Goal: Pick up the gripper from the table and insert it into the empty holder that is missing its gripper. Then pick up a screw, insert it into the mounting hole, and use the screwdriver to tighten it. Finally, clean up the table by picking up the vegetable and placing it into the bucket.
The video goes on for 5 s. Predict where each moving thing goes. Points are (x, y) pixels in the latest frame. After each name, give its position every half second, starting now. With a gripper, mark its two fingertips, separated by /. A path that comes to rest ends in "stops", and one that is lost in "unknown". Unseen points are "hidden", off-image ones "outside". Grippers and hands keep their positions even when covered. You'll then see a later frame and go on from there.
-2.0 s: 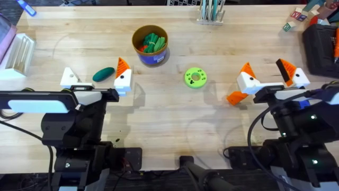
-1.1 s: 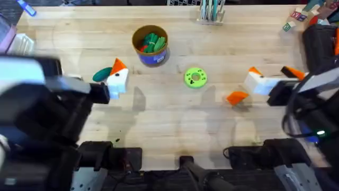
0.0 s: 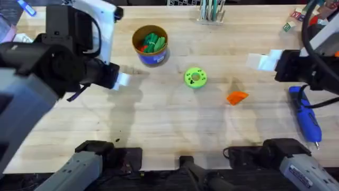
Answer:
left gripper: (79, 72)/(123, 73) (124, 48)/(171, 70) (146, 31)/(197, 63) (136, 33)/(189, 65) (124, 54)/(173, 74) (117, 66)/(163, 79) (117, 66)/(163, 79) (117, 66)/(163, 79) (122, 67)/(168, 84) (128, 68)/(172, 90) (134, 69)/(176, 95)
right gripper: (248, 62)/(281, 63) (246, 73)/(278, 75) (242, 92)/(274, 92) (240, 99)/(271, 99) (240, 99)/(271, 99) (240, 99)/(271, 99) (240, 99)/(271, 99) (247, 99)/(277, 99) (243, 100)/(271, 97) (238, 101)/(265, 96) (234, 101)/(258, 94)

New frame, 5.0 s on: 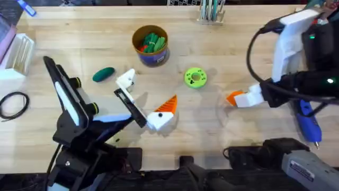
orange gripper finger piece: (237, 98) (236, 98) (236, 98) (226, 92) (203, 79) (179, 65) (155, 80) (152, 82) (148, 79) (145, 79) (142, 79)
right gripper: (234, 101)/(258, 94) (233, 101)/(250, 95) (232, 100)/(242, 96) (222, 94)/(227, 92) (198, 79)/(201, 81) (174, 65)/(176, 70) (156, 78)/(158, 82) (153, 80)/(155, 83) (149, 76)/(151, 80) (143, 76)/(145, 80) (136, 75)/(138, 81)

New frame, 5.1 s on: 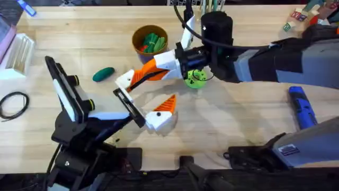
orange gripper finger piece: (141, 79) (145, 81) (147, 82) stops
small black screw: (192, 82) (192, 82) (192, 82) (192, 82) (192, 82) hidden hidden hidden hidden (195, 62) hidden
left gripper: (133, 70)/(175, 94) (150, 74)/(178, 100) (160, 77)/(180, 103) stops
right gripper: (135, 75)/(137, 81) (134, 74)/(141, 83) (141, 58)/(150, 69) (160, 19)/(167, 32) (188, 34)/(204, 40) (188, 52)/(201, 55) (189, 69)/(197, 69) (189, 83)/(194, 80) (191, 78)/(194, 76) (188, 60)/(191, 58) (163, 59)/(166, 57)

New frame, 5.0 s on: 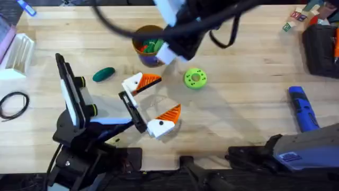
right gripper: (163, 59)/(166, 57) (138, 78)/(141, 76) (134, 80)/(137, 79) (134, 82)/(137, 81) (133, 84)/(136, 83) (134, 84)/(137, 83) (136, 84)/(139, 83) (137, 85)/(140, 83) (136, 93)/(142, 77) (151, 69)/(160, 52) (187, 54)/(198, 42)

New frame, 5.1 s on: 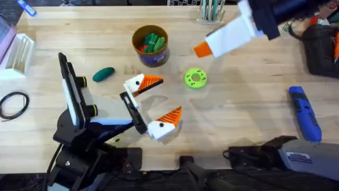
orange gripper finger piece: (149, 83) (153, 89) (157, 94) stops
small black screw: (138, 83) (141, 89) (144, 95) stops
blue electric screwdriver: (306, 115) (306, 115) (306, 115) (306, 115) (306, 115) (306, 115) (305, 114) (303, 109) (303, 98) (308, 60) (280, 25)
left gripper: (163, 81)/(182, 106) (167, 86)/(177, 99) (170, 91)/(173, 94) stops
right gripper: (194, 52)/(207, 41) (221, 77)/(234, 65) (234, 81)/(254, 75) (253, 80)/(282, 79) (275, 88)/(310, 89) (283, 97)/(315, 99) (290, 104)/(319, 107) (293, 96)/(315, 101) (297, 82)/(313, 88) (307, 44)/(319, 47) (282, 12)/(292, 13)

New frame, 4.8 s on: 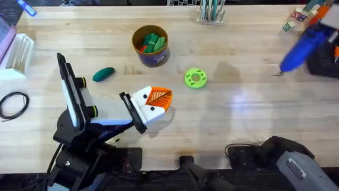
blue electric screwdriver: (311, 37) (233, 8) (162, 24) (151, 35) (145, 40) (142, 44) (141, 45) (140, 47) (139, 27) (184, 29) (245, 49)
right gripper: (313, 20)/(323, 22) (236, 0)/(246, 0) (153, 3)/(162, 0) (136, 22)/(146, 11) (128, 32)/(138, 20) (125, 37)/(134, 25) (124, 39)/(133, 27) (123, 41)/(131, 29) (121, 17)/(130, 6) (172, 25)/(182, 15) (242, 53)/(251, 45)

